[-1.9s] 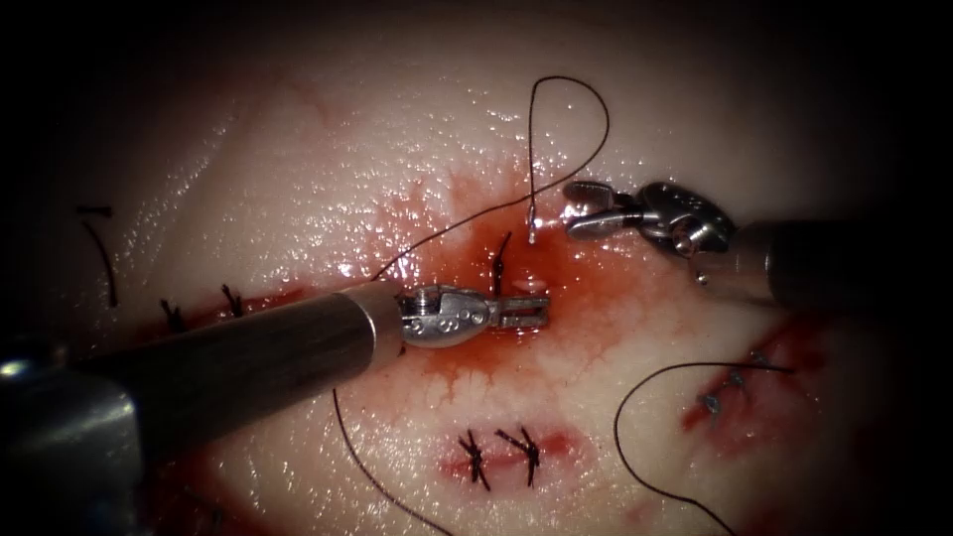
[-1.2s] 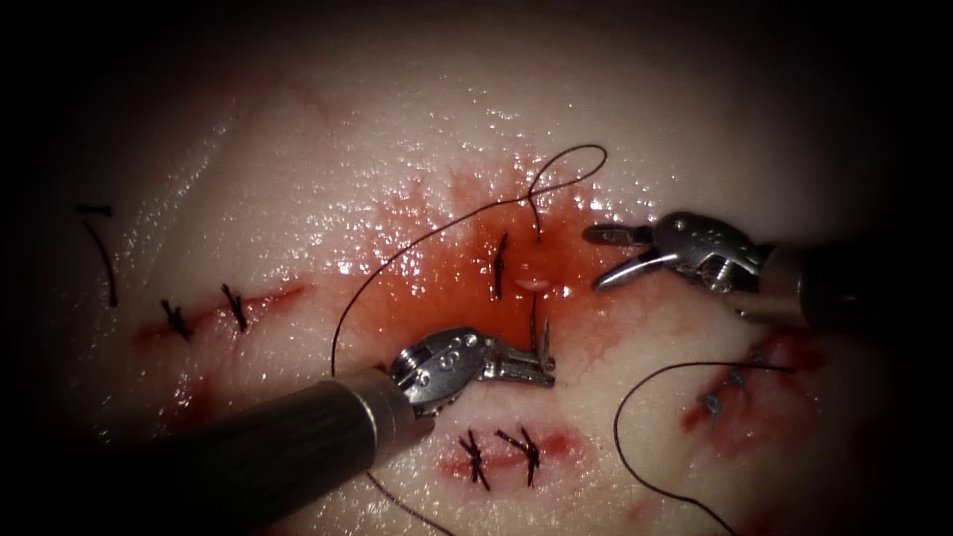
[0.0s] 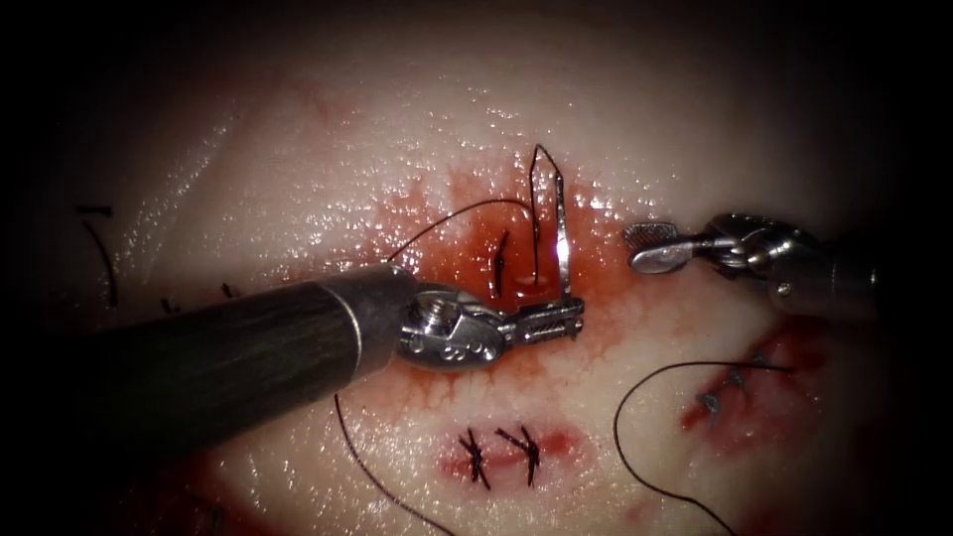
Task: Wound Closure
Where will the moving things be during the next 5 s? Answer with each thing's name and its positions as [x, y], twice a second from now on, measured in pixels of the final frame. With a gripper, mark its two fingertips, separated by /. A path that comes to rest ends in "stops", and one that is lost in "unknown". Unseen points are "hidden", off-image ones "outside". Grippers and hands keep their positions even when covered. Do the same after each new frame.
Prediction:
curved suture needle: [564, 259] [581, 283] [584, 285] [586, 287] [591, 290] [595, 294] [598, 294] [595, 293] [587, 290] [567, 272] [545, 250]
left gripper: [582, 305]/[582, 325] [597, 322]/[599, 339] [600, 323]/[600, 340] [596, 319]/[596, 337] [570, 299]/[569, 315] [544, 279]/[543, 293] [521, 257]/[523, 282] [526, 243]/[538, 289] [525, 235]/[536, 280] [520, 248]/[528, 280] [515, 265]/[520, 281]
right gripper: [624, 234]/[631, 264] [585, 234]/[591, 262] [568, 242]/[573, 269] [557, 250]/[561, 276] [563, 247]/[566, 272] [570, 245]/[572, 268] [574, 240]/[576, 262] [571, 236]/[574, 257] [567, 229]/[567, 250] [551, 213]/[551, 234] [533, 195]/[532, 216]

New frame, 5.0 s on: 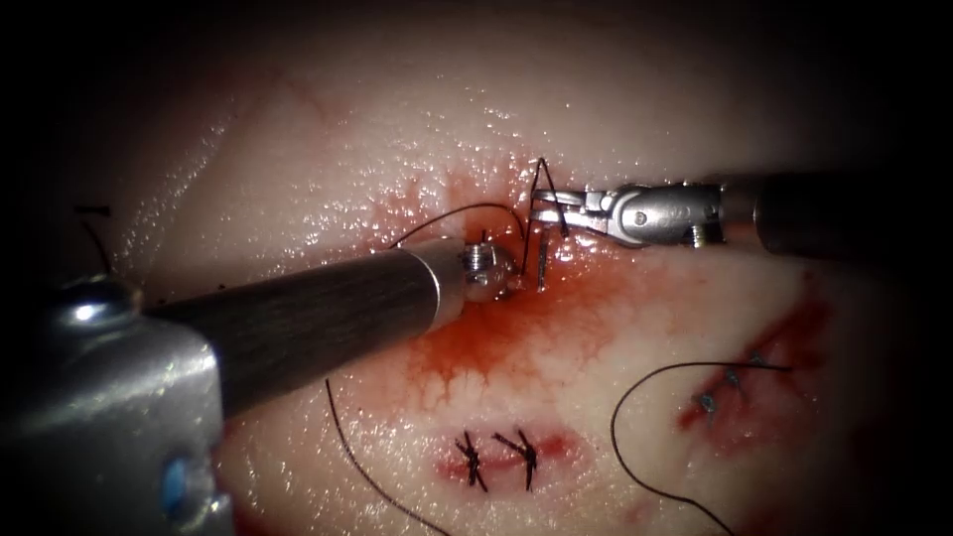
curved suture needle: [545, 250] [541, 251] [537, 252] [534, 255] [533, 259] [532, 260] [533, 257] [534, 253] [534, 256] [538, 262] [543, 271]
left gripper: [515, 265]/[520, 281] [509, 264]/[512, 289] [503, 264]/[504, 296] [506, 287]/[506, 316] [519, 336]/[519, 347] [514, 342]/[514, 353] [515, 343]/[515, 354] [517, 345]/[517, 355] [519, 347]/[518, 358] [521, 350]/[519, 360] [519, 355]/[518, 365]
right gripper: [533, 195]/[532, 216] [531, 201]/[529, 222] [530, 207]/[527, 227] [527, 209]/[523, 230] [523, 209]/[518, 228] [523, 212]/[518, 230] [527, 208]/[522, 225] [528, 205]/[524, 219] [521, 209]/[517, 222] [522, 219]/[519, 229] [527, 234]/[524, 244]

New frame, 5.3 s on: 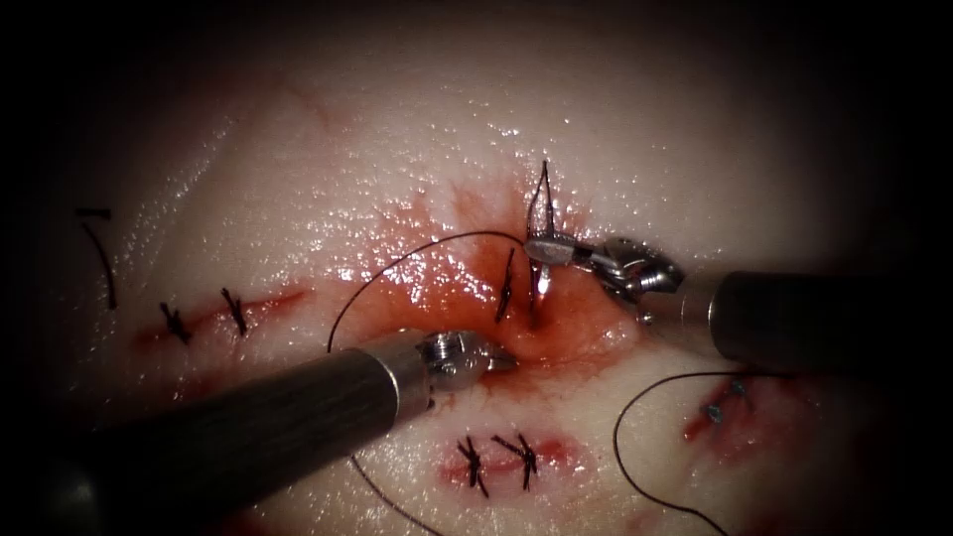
curved suture needle: [543, 277] [536, 281] [534, 288] [534, 295] [536, 304] [541, 339] [526, 308] [522, 292] [523, 285] [523, 282] [527, 273]
black suture thread: [433, 293] [429, 295] [427, 299] [426, 302] [426, 304] [439, 325] [428, 310] [426, 301] stops
right gripper: [529, 241]/[526, 252] [518, 246]/[515, 255] [516, 254]/[513, 263] [515, 263]/[513, 272] [515, 274]/[514, 283] [517, 322]/[514, 331] [515, 252]/[516, 287] [525, 246]/[527, 295] [533, 226]/[526, 281] [524, 203]/[513, 249] [512, 205]/[505, 231]

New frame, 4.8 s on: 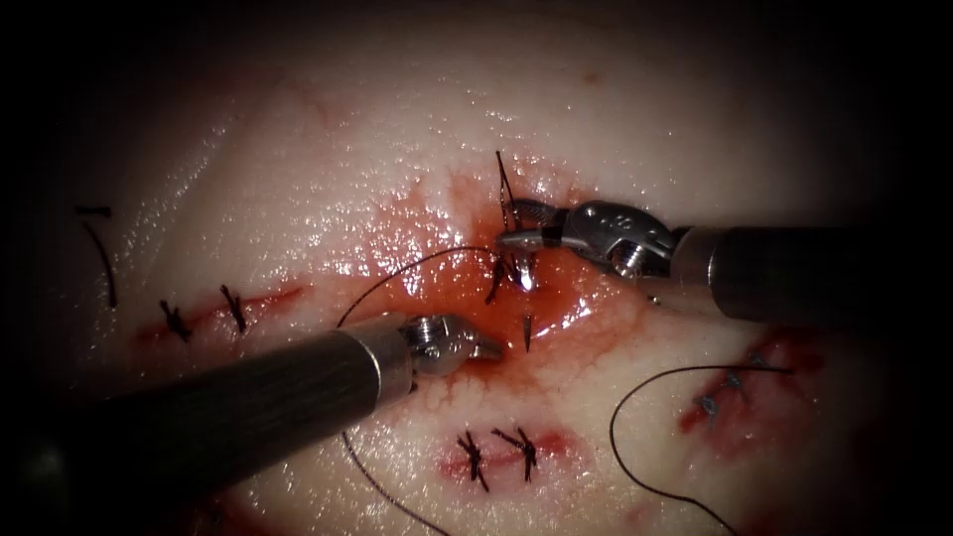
curved suture needle: [524, 281] [532, 261] [541, 271] [537, 302] [537, 287] [538, 277] [536, 283] [533, 297] [523, 343] [517, 382] [498, 360]
black suture thread: [427, 298] [435, 293] [442, 298] [441, 305] [440, 294] [438, 288] [437, 288] [437, 290] [433, 302] [425, 316] [423, 320]
left gripper: [503, 347]/[502, 357] [506, 344]/[505, 354] [506, 348]/[505, 359] [504, 347]/[502, 358] [515, 319]/[508, 359] [536, 299]/[524, 352] [549, 302]/[539, 348] [555, 319]/[551, 348] [550, 363]/[546, 385] [533, 426]/[526, 451] [513, 429]/[509, 456]
right gripper: [508, 205]/[499, 240] [518, 205]/[514, 219] [527, 234]/[524, 243] [518, 265]/[515, 275] [555, 227]/[559, 252] [590, 203]/[599, 232] [601, 208]/[613, 242] [598, 228]/[612, 268] [597, 243]/[613, 290] [585, 276]/[602, 330] [571, 283]/[579, 344]

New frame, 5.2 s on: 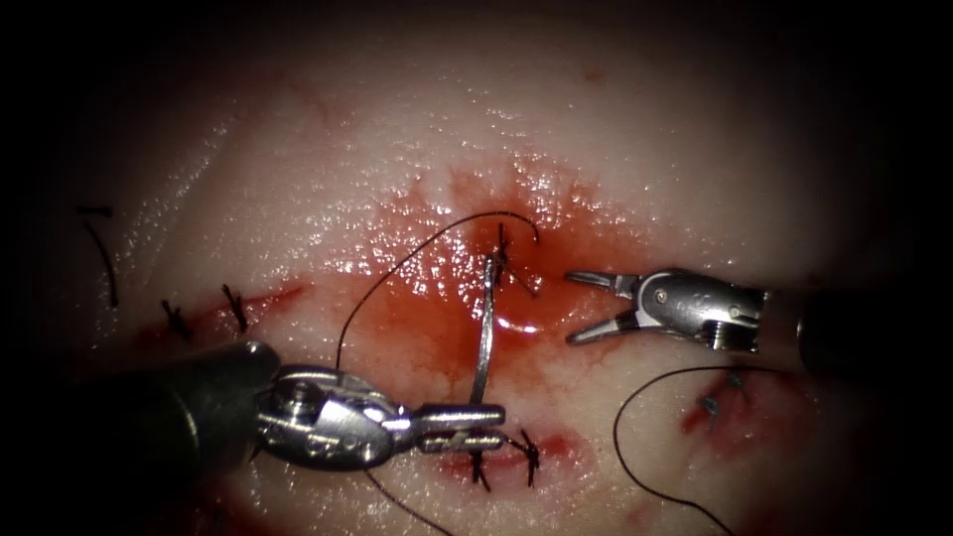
curved suture needle: [485, 339] [477, 361] [433, 364] [364, 355] [296, 347] [213, 322] [205, 315] [217, 313] [225, 310] [150, 295] [52, 266]
black suture thread: [424, 320] [424, 323] [429, 334] [435, 350] [442, 366] [403, 334] [404, 326] [415, 325] [433, 374] [407, 356] [385, 320]
loose black thread piece: [676, 430] [676, 430] [676, 430] [676, 430] [676, 430] [676, 430] [676, 430] [676, 430] [683, 432] [703, 438] [704, 439]
left gripper: [505, 414]/[503, 441] [494, 434]/[492, 459] [451, 436]/[451, 460] [387, 425]/[391, 450] [323, 414]/[331, 439] [240, 388]/[252, 413] [233, 380]/[246, 406] [245, 377]/[257, 403] [251, 377]/[264, 402] [176, 357]/[192, 382] [80, 323]/[99, 346]
right gripper: [566, 275]/[569, 339] [531, 272]/[529, 315] [503, 312]/[503, 356] [481, 380]/[485, 440] [459, 448]/[468, 524] [532, 324]/[536, 394] [549, 322]/[550, 368] [552, 352]/[551, 369] [532, 509]/[532, 523] outside [588, 349]/[597, 422]

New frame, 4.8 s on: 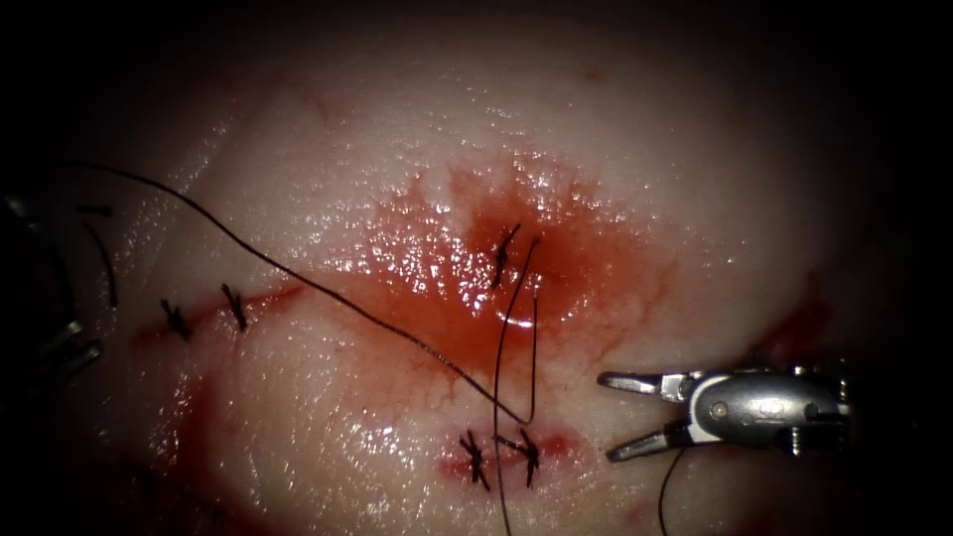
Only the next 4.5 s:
curved suture needle: [51, 268] [54, 262] [73, 255] [92, 249] [111, 241] [129, 232] [114, 222] [94, 214] [75, 207] [60, 201]
black suture thread: [386, 322] [384, 317] [383, 293] [381, 268] [381, 298] [381, 328] [479, 276] [503, 240] [503, 213] [503, 191]
left gripper: [79, 326]/[98, 350] [80, 319]/[101, 341] [103, 313]/[122, 336] [125, 307]/[143, 331] [143, 297]/[160, 321] [160, 286]/[177, 312] [145, 272]/[161, 295] [124, 261]/[141, 284] [104, 250]/[121, 273] [88, 241]/[106, 265]
right gripper: [599, 378]/[608, 456] [573, 305]/[581, 371] [557, 309]/[561, 348] [541, 313]/[541, 325] outside outside [618, 411]/[627, 493] [591, 379]/[597, 440] [557, 339]/[560, 373] [530, 307]/[530, 320]

